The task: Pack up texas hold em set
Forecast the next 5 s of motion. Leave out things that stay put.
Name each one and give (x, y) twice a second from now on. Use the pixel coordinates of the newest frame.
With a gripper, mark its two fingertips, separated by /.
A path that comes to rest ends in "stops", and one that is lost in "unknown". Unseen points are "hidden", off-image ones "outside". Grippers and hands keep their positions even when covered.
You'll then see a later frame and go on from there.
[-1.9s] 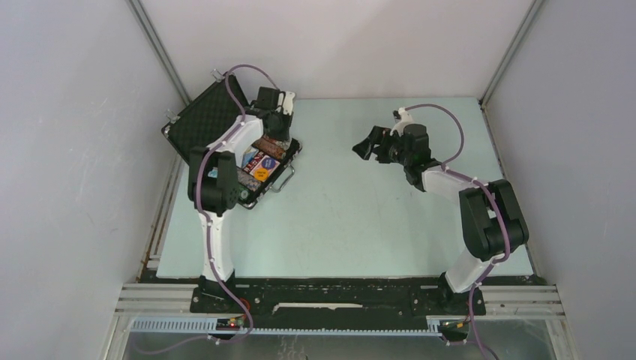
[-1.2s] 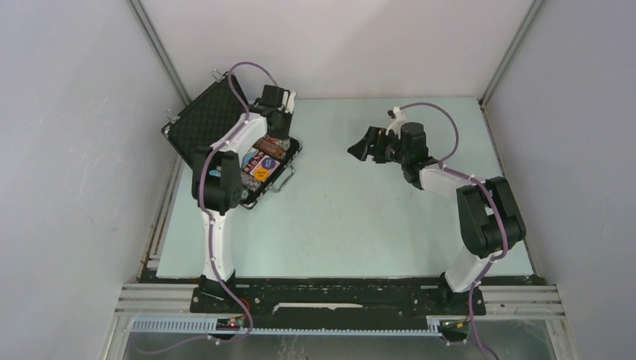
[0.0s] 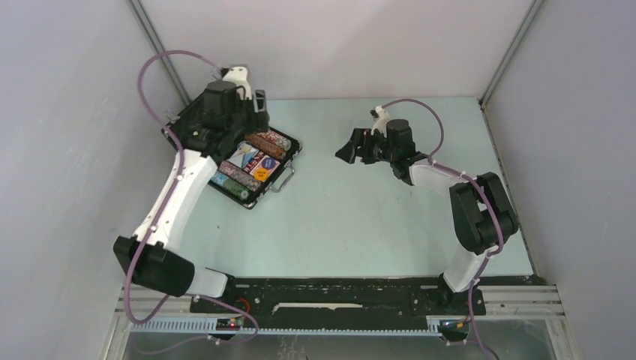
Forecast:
black poker set case: (232, 141) (232, 141) (232, 141) (236, 143) (247, 152) (251, 158) (253, 160) stops
robot's left gripper: (244, 117)/(267, 117) (192, 98)/(216, 87) (192, 89)/(218, 84) (200, 95)/(220, 94) (232, 113)/(250, 116) (248, 129)/(266, 131) (257, 138)/(276, 139) (269, 155)/(288, 153) (271, 148)/(283, 144) (267, 158)/(279, 152) (269, 157)/(280, 150)
robot's right gripper: (337, 153)/(355, 152) (338, 154)/(356, 154) (337, 153)/(354, 152) (336, 152)/(353, 152) (336, 153)/(352, 153) (334, 154)/(350, 154) (333, 156)/(349, 156) (333, 156)/(348, 157) (330, 154)/(345, 158) (300, 130)/(311, 138) (299, 147)/(310, 153)

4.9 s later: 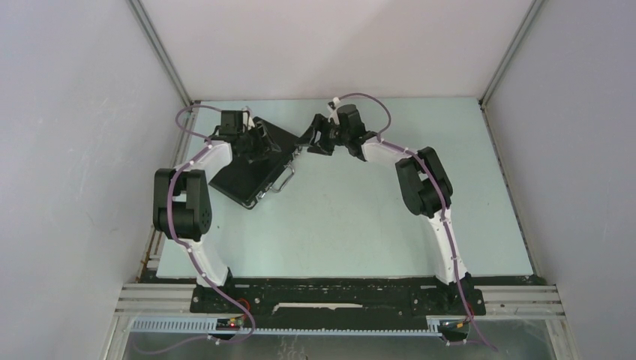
robot's right gripper: (297, 142)/(309, 149) (300, 146)/(309, 150) (304, 151)/(307, 152) (302, 152)/(304, 153) (302, 155)/(303, 156) (299, 158)/(300, 159) (300, 161)/(308, 168) (287, 183)/(297, 187) (262, 184)/(268, 186) (265, 192)/(267, 194) (267, 197)/(267, 198)

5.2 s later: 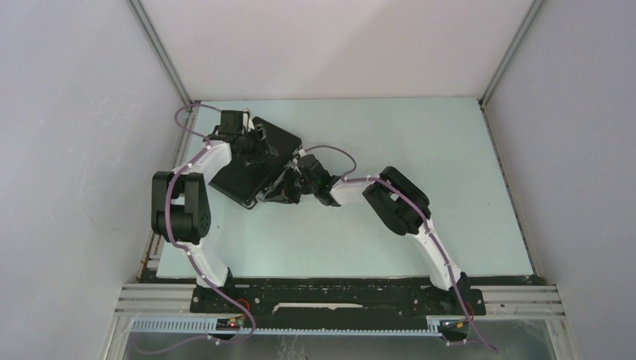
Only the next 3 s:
robot's left gripper: (264, 160)/(276, 154) (263, 160)/(275, 154) (261, 160)/(272, 154) (261, 158)/(274, 152) (271, 141)/(291, 138) (267, 126)/(294, 136) (213, 142)/(244, 159)
robot's right gripper: (266, 199)/(267, 199) (261, 200)/(262, 200) (260, 198)/(263, 201) (274, 193)/(281, 197) (306, 181)/(327, 182) (375, 178)/(402, 174) (421, 185)/(450, 181)

